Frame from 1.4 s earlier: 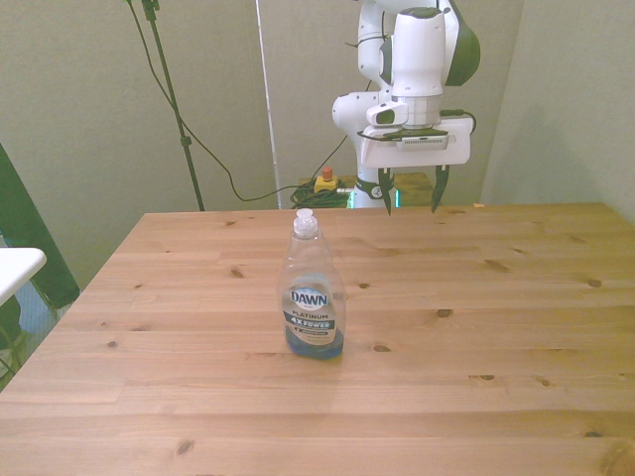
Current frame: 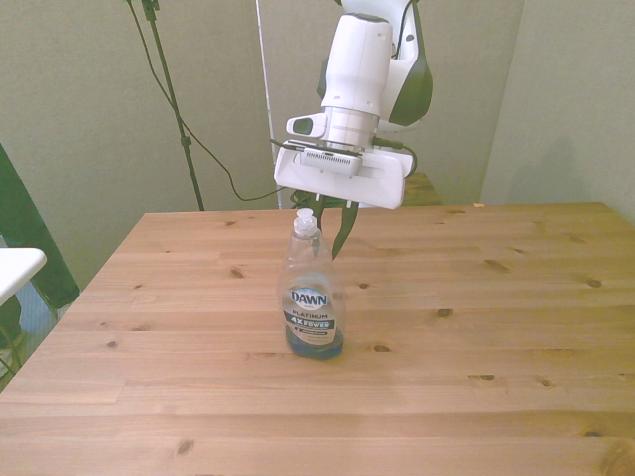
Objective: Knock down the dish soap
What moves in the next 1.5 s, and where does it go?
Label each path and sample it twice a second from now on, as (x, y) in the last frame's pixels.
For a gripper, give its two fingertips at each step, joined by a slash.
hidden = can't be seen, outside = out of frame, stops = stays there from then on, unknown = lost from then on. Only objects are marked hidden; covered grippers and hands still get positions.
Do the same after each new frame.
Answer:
Dawn dish soap bottle: (312, 295) (306, 308) (292, 357) (277, 418)
gripper: (313, 248)/(334, 254) (309, 271)/(309, 271) (287, 302)/(287, 302) (255, 327)/(255, 327)

